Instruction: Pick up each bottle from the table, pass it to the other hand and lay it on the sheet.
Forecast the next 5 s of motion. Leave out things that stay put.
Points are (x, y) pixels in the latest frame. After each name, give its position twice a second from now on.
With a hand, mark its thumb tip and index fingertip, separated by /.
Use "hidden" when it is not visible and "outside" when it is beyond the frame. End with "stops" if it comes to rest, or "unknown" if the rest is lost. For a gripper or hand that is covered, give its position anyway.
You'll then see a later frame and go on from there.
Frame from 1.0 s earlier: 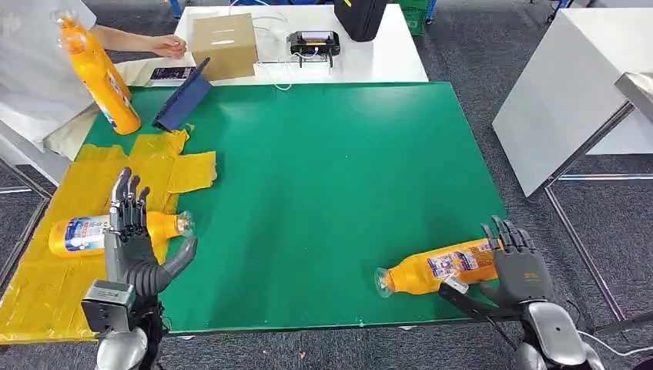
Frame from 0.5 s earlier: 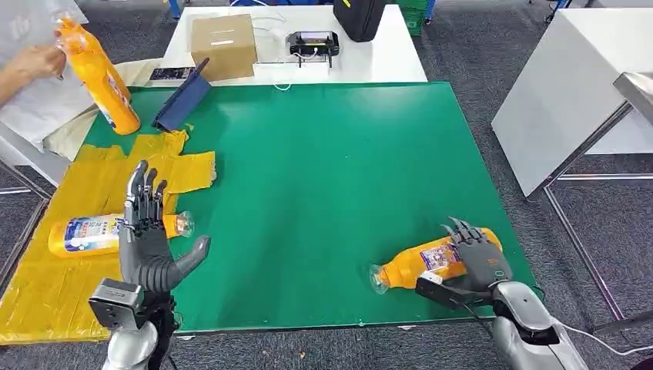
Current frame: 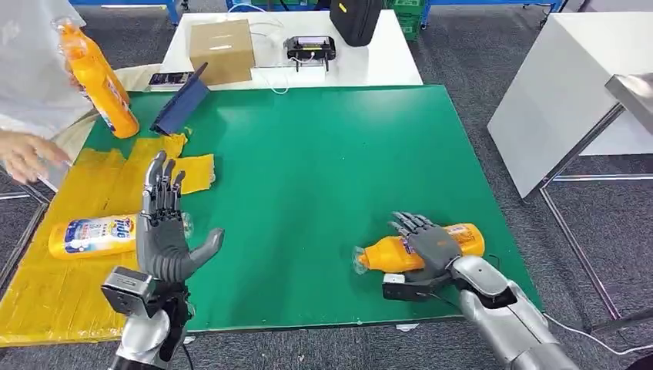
orange detergent bottle: (421, 248) (423, 248) (421, 211) (419, 173) (387, 179) (348, 197) (309, 214) (296, 219) (290, 221) (286, 222) (284, 222)
orange detergent bottle: (117, 233) (80, 224) (78, 162) (76, 100) (75, 87) stops
left robot hand: (219, 231)/(162, 153) (221, 234)/(165, 158) (242, 241)/(194, 161) (262, 247)/(223, 163) (272, 245)/(238, 159) (280, 241)/(249, 154) (287, 237)/(260, 149) (283, 231)/(262, 148) (275, 224)/(262, 148) (269, 218)/(259, 165) (269, 217)/(257, 186)
right robot hand: (406, 274)/(391, 223) (400, 268)/(390, 227) (397, 230)/(411, 183) (394, 193)/(432, 140) (366, 201)/(398, 145) (331, 222)/(350, 163) (297, 242)/(302, 180) (284, 247)/(285, 185) (278, 249)/(274, 186) (271, 248)/(267, 188) (269, 249)/(268, 189)
human hand on the left: (69, 160)/(47, 177) (56, 178)/(47, 208) (73, 151)/(72, 174) (90, 125)/(98, 139) (83, 106)/(91, 118) (69, 90)/(77, 101) (55, 73)/(62, 84) outside outside outside outside
human hand on the right: (69, 67)/(78, 86) outside outside (41, 8)/(54, 12) (54, 16)/(68, 23) (70, 25)/(85, 37) (86, 34)/(103, 51) (119, 43)/(133, 54) (156, 52)/(167, 53) (178, 57)/(186, 54) (178, 56)/(185, 54)

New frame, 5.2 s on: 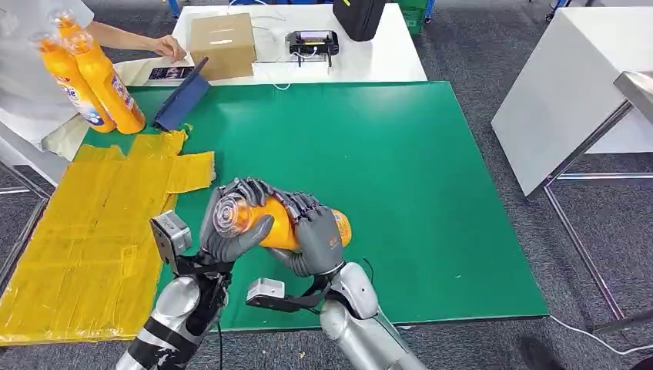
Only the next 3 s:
orange detergent bottle: (284, 223) (284, 223) (279, 215) (244, 197) (188, 171) (139, 194) (107, 212)
white handheld controller: hidden hidden hidden hidden hidden (588, 203) (637, 189)
left robot hand: (270, 218)/(258, 188) (280, 222)/(264, 192) (280, 218)/(261, 191) (265, 204)/(243, 185) (231, 201)/(245, 170) (194, 212)/(201, 175) (168, 227)/(174, 190)
right robot hand: (269, 250)/(269, 189) (269, 253)/(288, 176) (278, 244)/(315, 165) (299, 230)/(361, 157) (323, 229)/(426, 154) (348, 231)/(462, 149) (347, 232)/(459, 148)
second person's hand: outside outside outside outside outside (558, 195)/(586, 248) (592, 189)/(624, 227)

